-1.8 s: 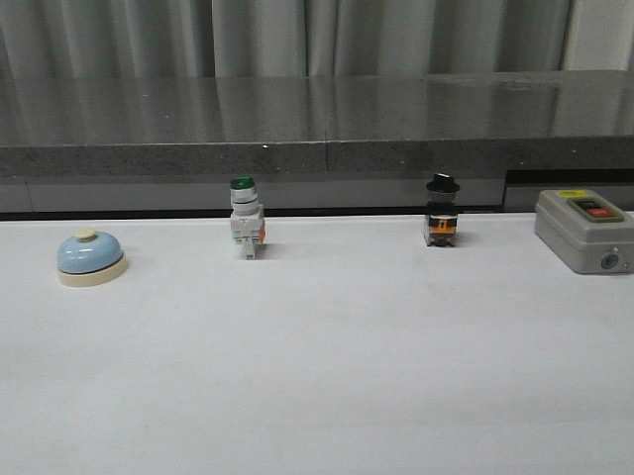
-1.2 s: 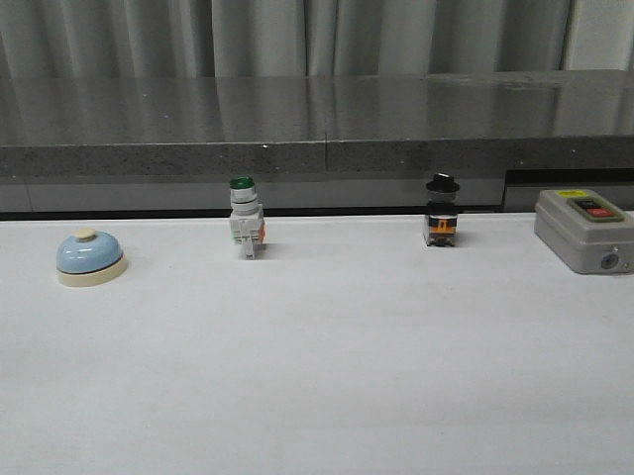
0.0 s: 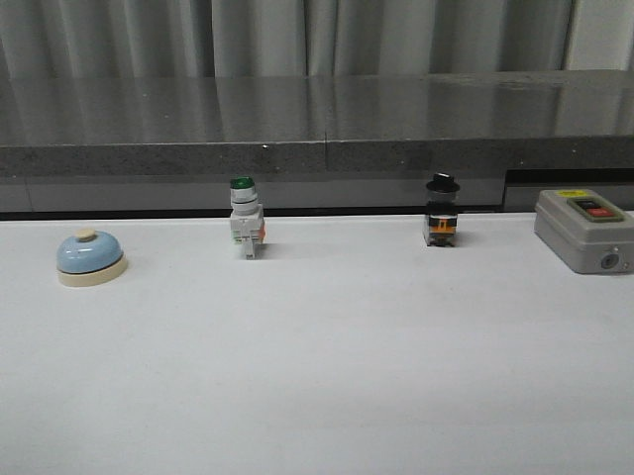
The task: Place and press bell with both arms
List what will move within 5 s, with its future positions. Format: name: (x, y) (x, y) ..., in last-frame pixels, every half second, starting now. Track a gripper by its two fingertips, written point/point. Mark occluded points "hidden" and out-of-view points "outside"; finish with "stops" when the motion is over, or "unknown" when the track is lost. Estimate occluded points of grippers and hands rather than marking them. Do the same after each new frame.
blue bell with cream base: (91, 258) (91, 258) (91, 258) (91, 258) (91, 258) (90, 252) (87, 237) (84, 221) (154, 228) (272, 250) (324, 292)
robot's left gripper: outside outside outside outside/(41, 73) (45, 171)/(112, 170) (68, 235)/(130, 236) (72, 265)/(131, 266) (77, 262)/(120, 263) (128, 156)/(174, 155) (278, 212)/(328, 221) (315, 314)/(364, 332)

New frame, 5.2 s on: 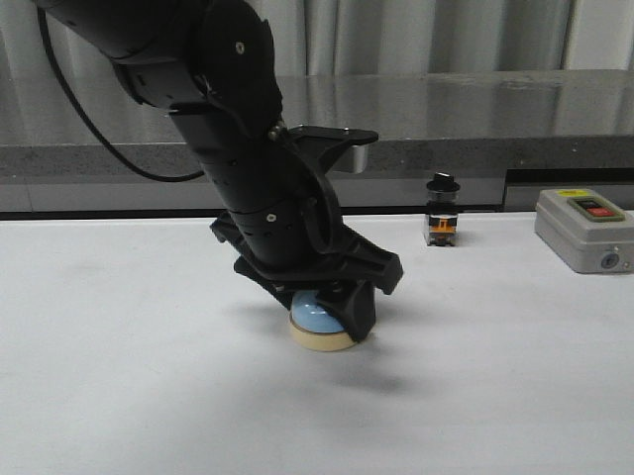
robot's left gripper: (316, 319)/(365, 337) (307, 319)/(380, 343) (306, 172)/(388, 177) (64, 74)/(143, 61) outside outside outside outside outside outside outside

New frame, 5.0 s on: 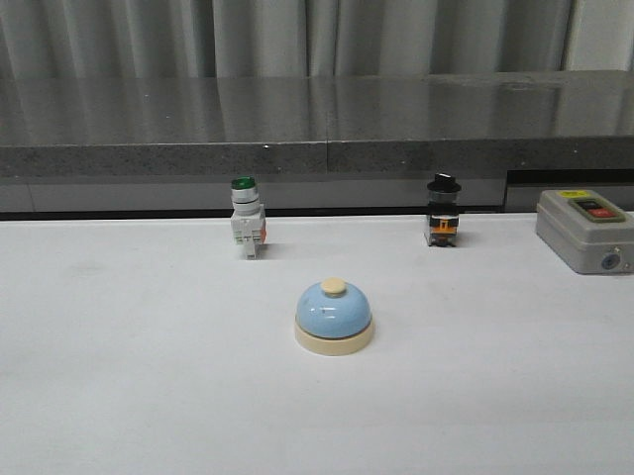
robot's right gripper: outside outside outside outside outside outside outside (565, 209)/(565, 209) (402, 227)/(402, 227) (337, 264)/(337, 264) (332, 285)/(332, 285)

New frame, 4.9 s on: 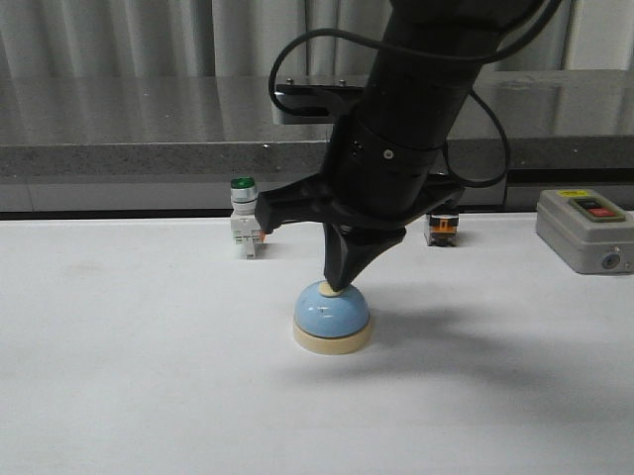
robot's right gripper: (332, 286)/(332, 286) (338, 233)/(338, 233) (447, 160)/(447, 160) outside outside outside outside outside outside outside outside

